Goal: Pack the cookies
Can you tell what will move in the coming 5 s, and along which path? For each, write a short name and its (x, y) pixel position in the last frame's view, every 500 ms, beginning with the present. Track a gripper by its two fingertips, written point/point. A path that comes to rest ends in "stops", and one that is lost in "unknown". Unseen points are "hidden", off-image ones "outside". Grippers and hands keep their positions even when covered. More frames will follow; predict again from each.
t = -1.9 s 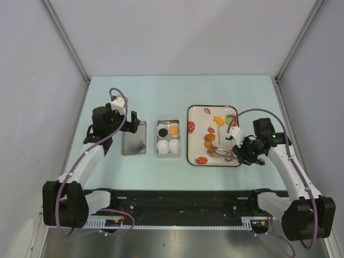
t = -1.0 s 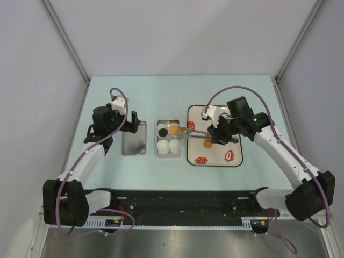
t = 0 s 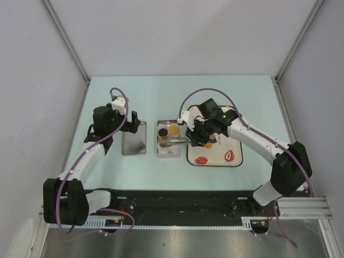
metal tongs: (186, 141) (185, 143) (184, 143) (184, 140) (198, 127) (232, 122) (247, 125) (249, 127) (248, 128) (246, 129) (244, 130)
robot's right gripper: (192, 145)/(193, 140) (191, 147)/(192, 142) (190, 148)/(192, 141) (190, 148)/(192, 140) (204, 132)/(208, 124) (235, 125)/(242, 120) (249, 131)/(256, 126) (251, 135)/(257, 130) (249, 135)/(256, 131) (248, 136)/(255, 132) (246, 137)/(252, 132)

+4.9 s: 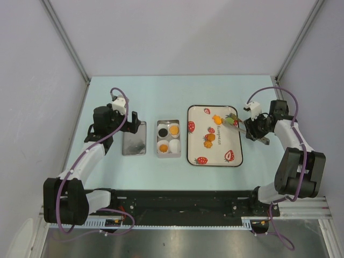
metal tongs: (245, 129) (244, 131) (243, 133) (244, 132) (245, 130) (243, 131) (239, 137) stops
round green cookie: (229, 121) (227, 123) (225, 124) (224, 124) (222, 127) (220, 130) stops
robot's right gripper: (246, 136)/(252, 132) (246, 139)/(251, 134) (246, 140)/(252, 136) (246, 139)/(251, 136) (248, 136)/(251, 133) (245, 138)/(250, 133) (242, 144)/(248, 138) stops

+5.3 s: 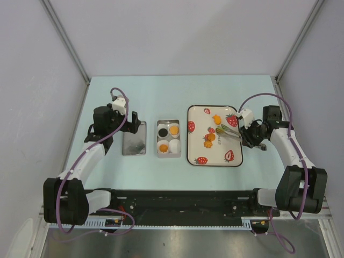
metal tongs: (240, 137) (240, 136) (233, 134) (211, 136) (201, 142) (200, 143) (200, 143) (198, 143) (198, 140) (206, 133) (240, 116)
round green cookie: (220, 130) (219, 129) (210, 127) (186, 131) (176, 141) (175, 143) (174, 147) (175, 144) stops
robot's right gripper: (243, 143)/(247, 140) (244, 141)/(247, 138) (236, 140)/(239, 136) (214, 143)/(216, 138) (207, 147)/(208, 143) (205, 148)/(207, 144) (205, 149)/(207, 144) (205, 149)/(207, 143) (204, 146)/(207, 140) (206, 139)/(209, 134) (241, 121)/(246, 118)

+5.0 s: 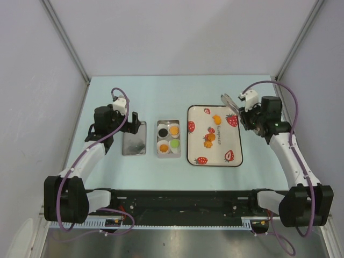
metal tongs: (242, 115) (248, 119) (255, 124) (261, 128) (260, 129) (260, 129) (260, 129) hidden hidden hidden hidden
robot's left gripper: (125, 117)/(140, 122) (125, 117)/(140, 122) (125, 118)/(140, 123) (125, 118)/(140, 123) (125, 118)/(140, 123) (124, 118)/(140, 123) (118, 119)/(135, 124) (115, 127)/(130, 131) (119, 134)/(128, 137) (121, 134)/(125, 135) (125, 134)/(125, 134)
robot's right gripper: (241, 121)/(246, 118) (261, 130)/(266, 129) (260, 134)/(266, 133) (258, 136)/(267, 135) (256, 136)/(269, 134) (259, 126)/(276, 123) (235, 124)/(253, 116) (223, 129)/(240, 120) stops

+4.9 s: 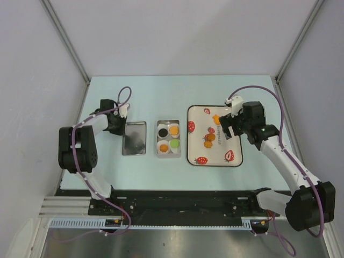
tin lid with blue bunny top: (134, 138) (135, 140) (141, 113) (163, 110) (175, 111) (180, 110) (188, 109) (203, 101) (199, 99) (175, 117) (172, 125)
robot's left gripper: (124, 134)/(124, 134) (127, 131)/(127, 131) (130, 103)/(130, 103) (153, 100)/(153, 100) (163, 101)/(163, 101) (165, 102)/(165, 102) (148, 91)/(158, 97) (132, 94)/(142, 101) (142, 103)/(147, 106) (148, 111)/(152, 112) (157, 117)/(161, 119)
robot's right gripper: (223, 130)/(239, 122) (222, 129)/(238, 120) (204, 122)/(216, 112) (187, 119)/(196, 107) (180, 120)/(188, 109) (181, 115)/(182, 114) (192, 112)/(193, 110) (225, 96)/(226, 94) (204, 97)/(204, 95) (178, 115)/(177, 114) (174, 123)/(174, 122)

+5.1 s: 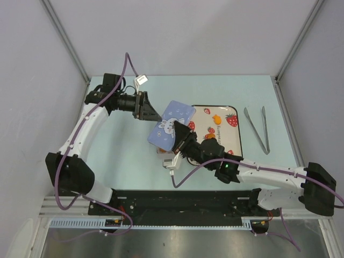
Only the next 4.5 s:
tin lid with blue bunny top: (171, 126) (173, 125) (176, 126) (170, 109) (167, 118) (166, 122) (169, 122) (171, 124) (172, 129) (172, 133)
robot's left gripper: (158, 118)/(162, 119) (166, 121)/(167, 122) (168, 119)/(168, 119) (162, 106)/(162, 105) (161, 114)/(162, 114) (160, 120)/(160, 120) (162, 117)/(162, 117) (167, 119)/(167, 119) (168, 125)/(168, 124) (167, 128)/(167, 128)
robot's right gripper: (174, 123)/(174, 122) (175, 123)/(174, 122) (179, 127)/(174, 120) (189, 118)/(188, 104) (218, 79)/(234, 63) (201, 124)/(210, 115) (188, 128)/(196, 120) (186, 127)/(194, 120) (183, 131)/(191, 125) (179, 135)/(186, 129)

